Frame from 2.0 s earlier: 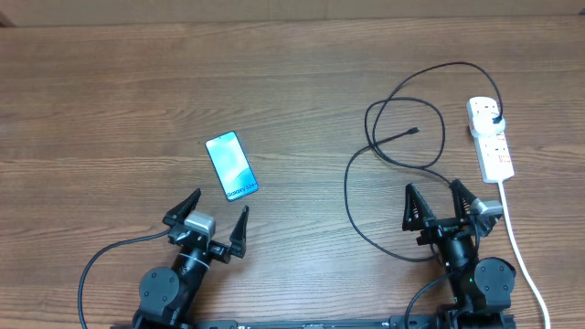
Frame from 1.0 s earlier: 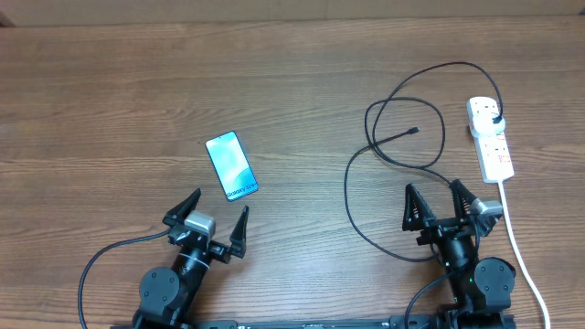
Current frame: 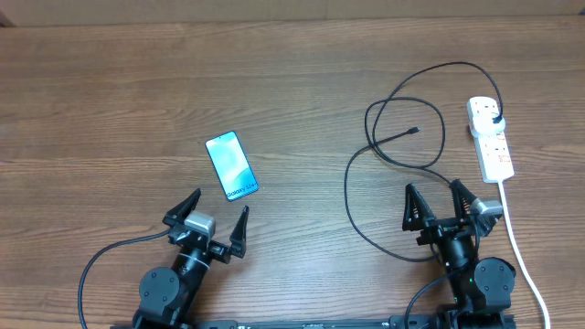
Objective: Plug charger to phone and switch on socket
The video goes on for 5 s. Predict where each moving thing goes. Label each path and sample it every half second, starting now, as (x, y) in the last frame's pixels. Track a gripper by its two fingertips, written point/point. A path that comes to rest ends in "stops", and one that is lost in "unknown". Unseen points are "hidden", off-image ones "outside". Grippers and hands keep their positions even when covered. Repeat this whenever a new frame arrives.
robot's left gripper: (200, 191)/(246, 207) (200, 191)/(246, 207) (200, 191)/(246, 207) (199, 191)/(244, 206) (196, 192)/(241, 204) (196, 192)/(241, 204) (196, 192)/(241, 204) (196, 192)/(241, 204) (193, 195)/(238, 205) (182, 196)/(230, 204) (178, 191)/(227, 198)

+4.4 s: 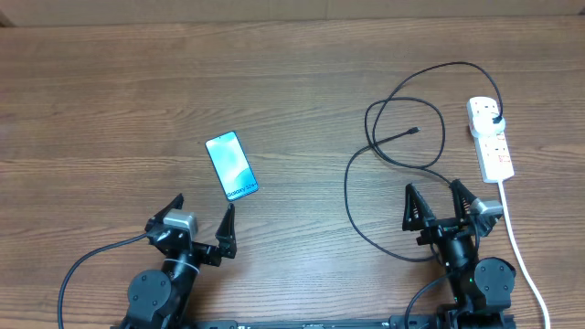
robot's left gripper: (183, 196)/(231, 205) (178, 193)/(227, 200) (180, 178)/(230, 184) (180, 172)/(231, 176) (192, 164)/(241, 169) (208, 166)/(254, 171) (207, 157)/(254, 150) (205, 168)/(246, 150) (199, 155)/(241, 140) (206, 152)/(249, 138) (209, 155)/(250, 139)

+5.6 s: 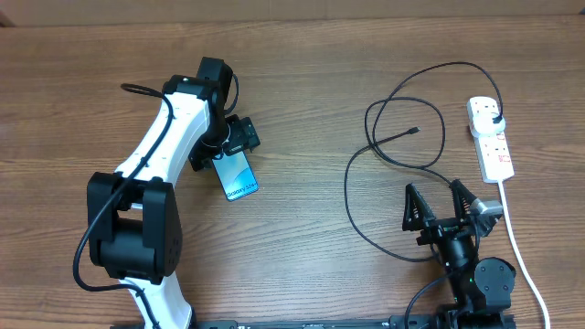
blue-screen smartphone: (232, 165) (232, 165) (232, 165) (232, 165) (232, 165) (232, 165) (234, 167) (237, 169) (240, 172) (243, 174) (245, 175)
robot's left gripper: (211, 165)/(250, 148) (209, 166)/(248, 149) (208, 166)/(246, 147) (211, 169)/(248, 151) (214, 173)/(251, 157) (217, 176)/(251, 162) (220, 177)/(250, 166) (222, 180)/(250, 171) (227, 184)/(256, 176) stops

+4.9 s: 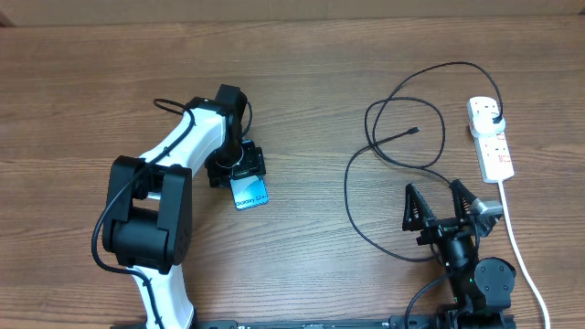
blue-screen smartphone: (245, 175) (245, 175) (245, 175) (245, 175) (245, 175) (245, 174) (248, 173) (250, 171) (253, 170) (256, 169) (258, 168)
robot's left gripper: (230, 185)/(260, 177) (229, 186)/(262, 177) (224, 187)/(264, 177) (223, 182)/(262, 172) (225, 183)/(264, 173) (230, 182)/(268, 169) (235, 178)/(265, 168) (237, 175)/(267, 166) (239, 173)/(268, 165) (242, 171)/(271, 163) (246, 170)/(275, 163)

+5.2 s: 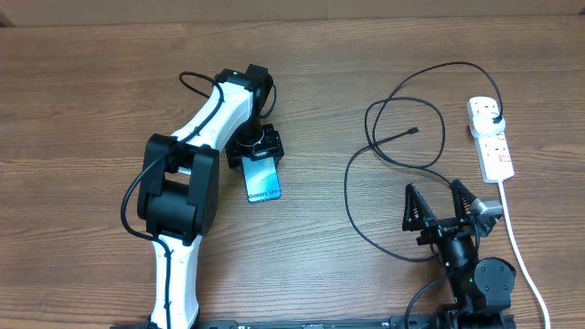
blue-screen smartphone: (260, 167) (259, 164) (281, 174) (291, 175) stops
robot's left gripper: (246, 170)/(275, 163) (246, 168)/(276, 161) (270, 177)/(299, 166) (280, 178)/(306, 163) stops
robot's right gripper: (411, 186)/(453, 181) (411, 186)/(453, 181) (411, 186)/(453, 181) (402, 190)/(436, 183) (406, 189)/(413, 191) (414, 187)/(426, 206) (400, 164)/(417, 192) (350, 188)/(375, 213) (301, 179)/(329, 201) (286, 180)/(313, 200) (280, 187)/(296, 198)

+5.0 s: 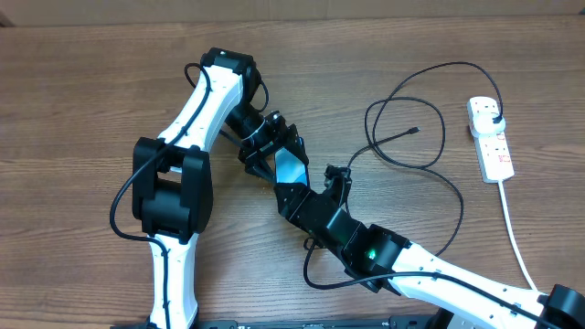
blue-screen smartphone: (291, 175) (291, 174) (291, 174) (291, 173) (300, 167) (307, 157) (315, 146) (312, 148) (307, 155) (300, 164) (294, 174)
robot's left gripper: (280, 178)/(306, 162) (280, 178)/(306, 161) (279, 177)/(306, 161) (278, 178)/(308, 159) (263, 164)/(295, 139) (254, 127)/(287, 104) (178, 142)/(238, 139) (152, 213)/(193, 179) (260, 177)/(279, 149) (286, 183)/(301, 152) (288, 183)/(302, 151)
robot's right gripper: (280, 187)/(296, 198) (286, 181)/(293, 185) (292, 183)/(292, 184) (293, 182)/(293, 183) (301, 176)/(301, 176) (313, 168)/(313, 168) (324, 152)/(324, 152) (315, 158)/(315, 158) (315, 162)/(315, 162) (303, 173)/(303, 173) (298, 178)/(298, 178)

